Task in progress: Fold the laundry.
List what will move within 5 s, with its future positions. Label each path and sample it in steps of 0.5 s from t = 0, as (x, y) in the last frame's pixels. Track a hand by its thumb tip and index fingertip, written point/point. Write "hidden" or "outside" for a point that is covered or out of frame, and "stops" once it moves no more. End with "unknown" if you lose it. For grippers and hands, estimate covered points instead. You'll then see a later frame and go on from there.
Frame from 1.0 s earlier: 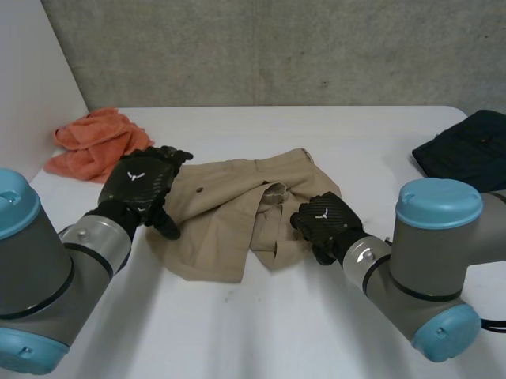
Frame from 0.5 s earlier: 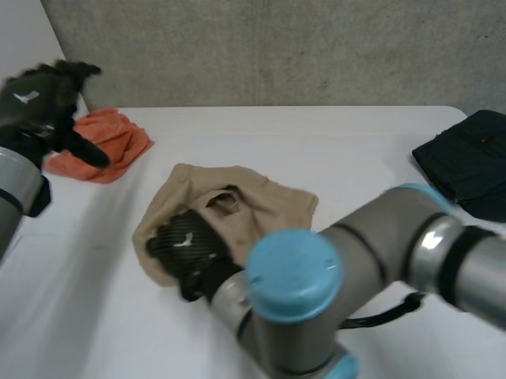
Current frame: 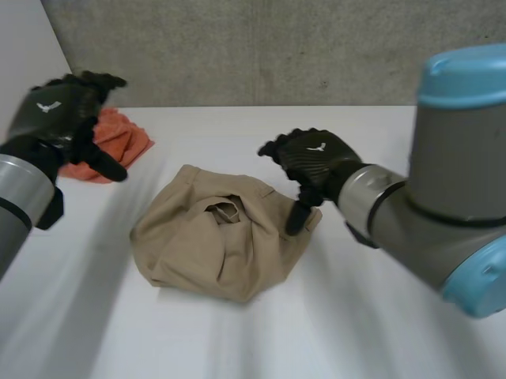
khaki shorts: (221, 233) (221, 234) (217, 201) (216, 198) (222, 238) (208, 193) (200, 168) (193, 144) (206, 173) (241, 184) (240, 195)
left robot hand: (123, 176)/(126, 83) (241, 251)/(246, 226) (202, 172)/(207, 145) (163, 126)/(163, 108) (166, 187)/(170, 170) (161, 130)/(162, 111) outside outside (134, 46)/(141, 12) (164, 160)/(174, 90) (144, 271)/(168, 212)
right robot hand: (292, 231)/(259, 153) (306, 235)/(274, 201) (313, 174)/(298, 156) (333, 161)/(321, 138) (323, 223)/(301, 173) (324, 130)/(317, 113) (345, 80)/(336, 66) (366, 30)/(355, 19) (346, 59)/(340, 19) (335, 168)/(325, 103) (340, 274)/(314, 231)

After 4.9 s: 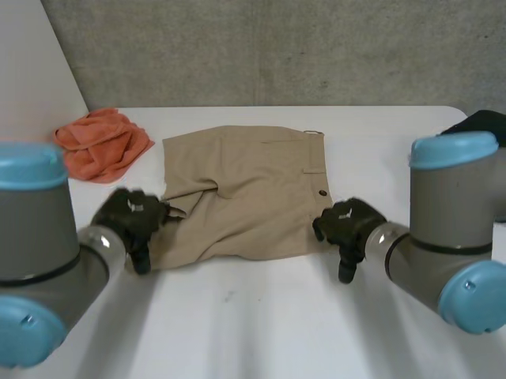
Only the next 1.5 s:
left robot hand: (143, 271)/(168, 209) (145, 270)/(168, 223) (149, 210)/(161, 183) (147, 202)/(156, 181)
right robot hand: (345, 280)/(318, 237) (323, 246)/(301, 207) (322, 205)/(308, 178) (327, 259)/(305, 219)

